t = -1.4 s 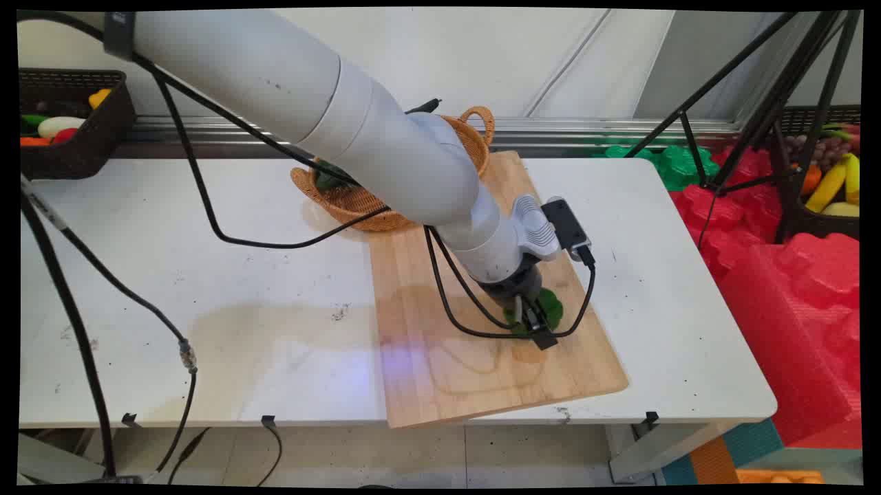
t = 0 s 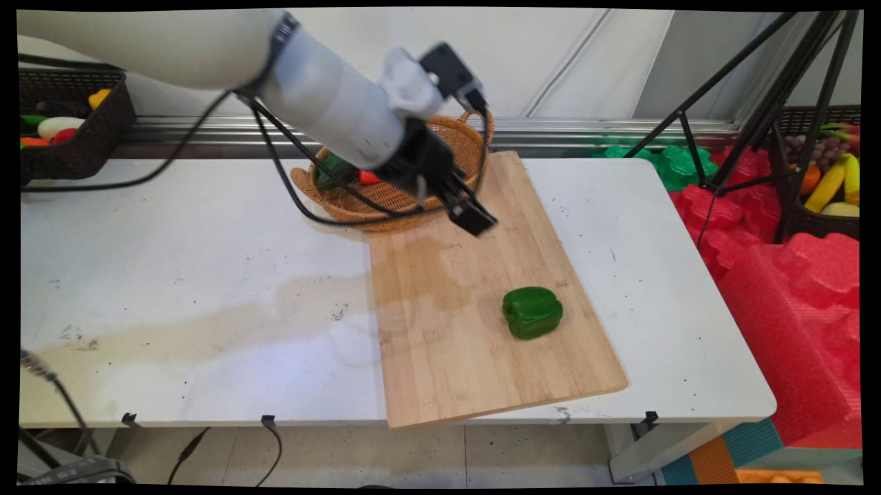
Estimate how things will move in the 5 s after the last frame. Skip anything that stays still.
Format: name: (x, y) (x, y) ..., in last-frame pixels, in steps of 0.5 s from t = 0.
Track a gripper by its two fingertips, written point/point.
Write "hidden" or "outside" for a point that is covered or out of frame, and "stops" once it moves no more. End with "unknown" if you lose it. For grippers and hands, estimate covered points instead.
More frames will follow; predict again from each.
brown potato: hidden (429, 168) (429, 168) (429, 168) (428, 169) (428, 171) (429, 162) (436, 137) (441, 132) (462, 160) (485, 192)
green cucumber: (329, 172) (329, 172) (329, 172) (329, 172) (329, 172) (330, 173) (347, 190) stops
robot gripper: (485, 231)/(465, 203) (437, 174)/(423, 152) (420, 147)/(406, 128) (431, 158)/(413, 135) (442, 172)/(421, 147) (443, 177)/(425, 155) (443, 168)/(425, 148) (451, 140)/(432, 123) (460, 133)/(439, 116) (481, 163)/(460, 144) (503, 198)/(483, 176)

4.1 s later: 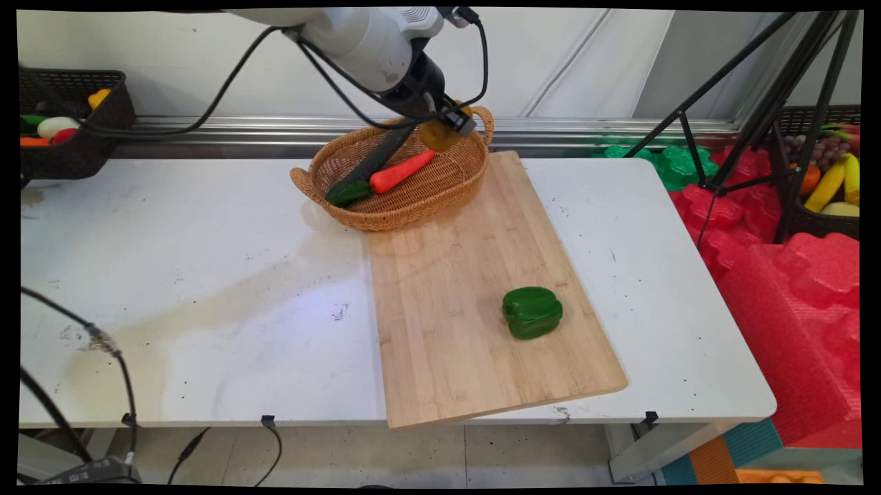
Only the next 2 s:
brown potato: (442, 132) (465, 164) (488, 196) (504, 221) (516, 242)
robot gripper: (461, 132)/(440, 115) (484, 168)/(463, 148) (506, 203)/(486, 181) (521, 230)/(502, 206) (531, 250)/(513, 227)

